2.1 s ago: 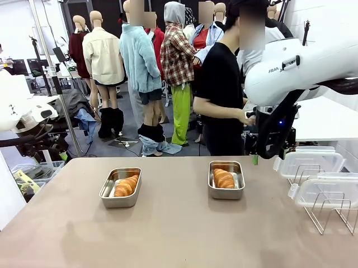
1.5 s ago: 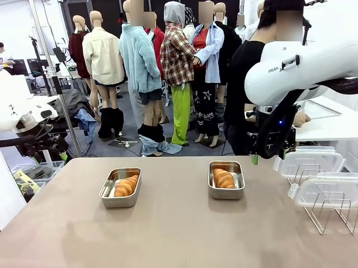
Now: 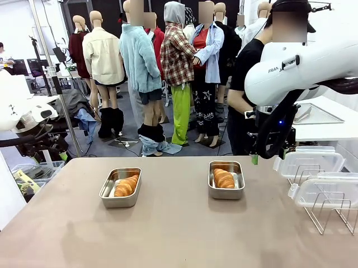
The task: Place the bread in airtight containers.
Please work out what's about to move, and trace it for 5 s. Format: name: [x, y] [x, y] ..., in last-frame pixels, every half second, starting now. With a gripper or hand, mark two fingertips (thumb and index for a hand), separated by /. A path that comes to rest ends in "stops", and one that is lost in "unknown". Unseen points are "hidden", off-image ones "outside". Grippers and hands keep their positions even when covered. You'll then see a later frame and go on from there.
hand on the left: outside outside [185, 149]/[182, 151] [182, 152]/[179, 155] [177, 158]/[173, 163] [168, 161]/[165, 166] [159, 162]/[156, 168] [159, 161]/[156, 167] [162, 160]/[160, 166] [166, 161]/[163, 166] [168, 162]/[165, 167]
hand on the right: outside outside [245, 142]/[247, 148] [242, 148]/[245, 153] [237, 156]/[240, 162] [235, 158]/[237, 163] [227, 157]/[230, 163] [227, 157]/[230, 162] [229, 157]/[232, 162] [232, 157]/[234, 162] [233, 157]/[236, 163]
robot's right gripper: [281, 159]/[255, 163] [281, 159]/[255, 163] [281, 159]/[255, 163] [281, 159]/[255, 163] [281, 159]/[255, 163] [281, 159]/[255, 163] [281, 159]/[255, 163] [281, 158]/[255, 163] [303, 143]/[291, 156] [333, 153]/[343, 170] [332, 157]/[345, 174]

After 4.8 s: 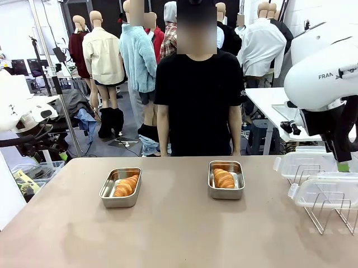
clear plastic lid: [330, 192] [330, 192] [330, 192] [330, 191] [331, 191] [330, 190] [330, 189] [328, 183] [313, 152] [277, 111] [256, 111]
hand on the right: [233, 157]/[235, 162] [234, 157]/[237, 163] [234, 157]/[237, 163] [234, 157]/[237, 163] [234, 157]/[237, 163] [234, 157]/[237, 163] [233, 157]/[236, 163] [233, 157]/[236, 163] [232, 157]/[235, 162] [232, 150]/[234, 155] [235, 124]/[228, 131]
robot's right gripper: [332, 152]/[343, 169] [328, 164]/[342, 181] [325, 168]/[333, 185] [318, 171]/[326, 188] [319, 178]/[324, 188] [320, 182]/[321, 184] [321, 183]/[322, 184] [321, 182]/[322, 183] [311, 138]/[312, 139] [262, 98]/[260, 98] [247, 98]/[246, 99]

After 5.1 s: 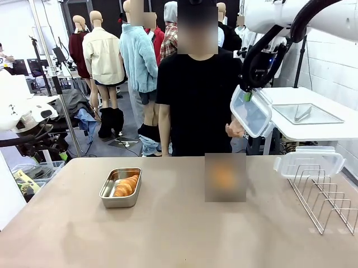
clear plastic lid: [252, 111] [253, 113] [253, 113] [253, 113] [250, 115] [238, 117] [231, 116] [225, 114] [219, 114] [208, 122] [196, 128]
hand on the left: [168, 162]/[166, 167] [168, 162]/[166, 167] [169, 162]/[166, 167] [169, 162]/[166, 167] [169, 162]/[166, 167] [167, 162]/[164, 167] [163, 163]/[160, 168] [159, 164]/[156, 169] [156, 164]/[152, 170] [168, 151]/[163, 157] [182, 129]/[177, 136]
hand on the right: [235, 119]/[227, 126] [244, 109]/[233, 116] [244, 109]/[233, 116] [244, 109]/[233, 116] [243, 112]/[233, 117] [235, 120]/[227, 124] [229, 120]/[222, 124] [223, 120]/[217, 123] [218, 121]/[212, 124] [212, 127]/[210, 131] [209, 127]/[207, 135]
robot's right gripper: [248, 101]/[246, 101] [249, 103]/[247, 104] [249, 103]/[247, 103] [249, 103]/[247, 103] [249, 102]/[242, 103] [268, 88]/[255, 92] [314, 100]/[321, 113] [312, 114]/[329, 129] [309, 115]/[324, 131] stops

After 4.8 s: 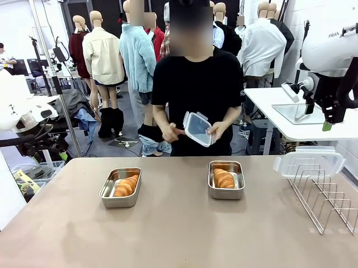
clear plastic lid: [199, 129] [193, 126] [158, 133] [132, 156] [121, 177] [120, 182] stops
hand on the left: [184, 132]/[178, 138] [178, 123]/[175, 132] [142, 133]/[137, 140] [118, 154]/[109, 160] [108, 176]/[97, 181] [109, 183]/[100, 194] [108, 182]/[101, 194] [107, 184]/[101, 194] [108, 188]/[102, 196] [117, 192]/[110, 201] [122, 193]/[116, 203]
hand on the right: [208, 132]/[211, 138] [210, 119]/[200, 130] [175, 132]/[169, 140] [146, 151]/[151, 159] [135, 173]/[145, 180] [129, 176]/[135, 190] [127, 181]/[128, 190] [126, 183]/[128, 189] [125, 180]/[133, 189] [127, 172]/[129, 178] [129, 167]/[125, 171]

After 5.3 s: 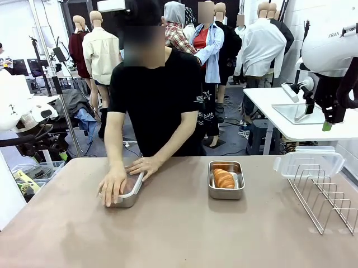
hand on the left: [122, 193]/[116, 203] [145, 170]/[138, 177] [162, 159]/[157, 164] [157, 162]/[154, 168] [157, 162]/[154, 168] [163, 162]/[160, 168] [168, 162]/[165, 167] stops
hand on the right: [130, 166]/[126, 170] [189, 155]/[188, 160] [229, 158]/[232, 164] [223, 158]/[226, 164] [223, 158]/[227, 164] [227, 159]/[230, 165] [231, 159]/[234, 165] stops
robot's right gripper: [309, 115]/[325, 130] [309, 115]/[325, 130] [309, 115]/[325, 130] [309, 115]/[325, 130] [309, 115]/[325, 130] [308, 123]/[324, 138] [304, 141]/[318, 155] [303, 146]/[315, 160] [300, 147]/[310, 159] [304, 153]/[308, 157] [307, 153]/[308, 155]

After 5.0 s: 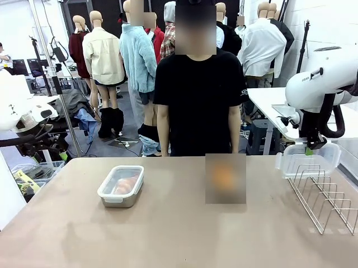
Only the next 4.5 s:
clear plastic lid: [309, 159] [309, 157] [297, 115] [268, 94] [251, 100] [251, 99] [250, 101] [248, 103] [244, 104] [233, 104]
hand on the left: [168, 162]/[165, 167] [167, 162]/[164, 167] [167, 162]/[165, 167] [168, 162]/[165, 167] [168, 162]/[166, 167] [169, 162]/[166, 167] [168, 162]/[165, 167] [166, 162]/[164, 167] [164, 162]/[161, 168] [157, 163]/[154, 169]
hand on the right: [232, 159]/[234, 164] [231, 158]/[234, 164] [230, 157]/[233, 162] [228, 147]/[229, 153] [235, 116]/[226, 122] [242, 104]/[232, 106] [242, 108]/[232, 108] [242, 111]/[233, 111] [240, 113]/[232, 113] [230, 113]/[222, 113]
robot's right gripper: [307, 153]/[308, 155] [308, 149]/[309, 151] [299, 101]/[299, 103] [267, 87]/[266, 88] [252, 95]/[251, 95] [253, 92]/[252, 92] [254, 92]/[253, 92] [267, 82]/[264, 87] [310, 96]/[323, 110] [320, 123]/[336, 138]

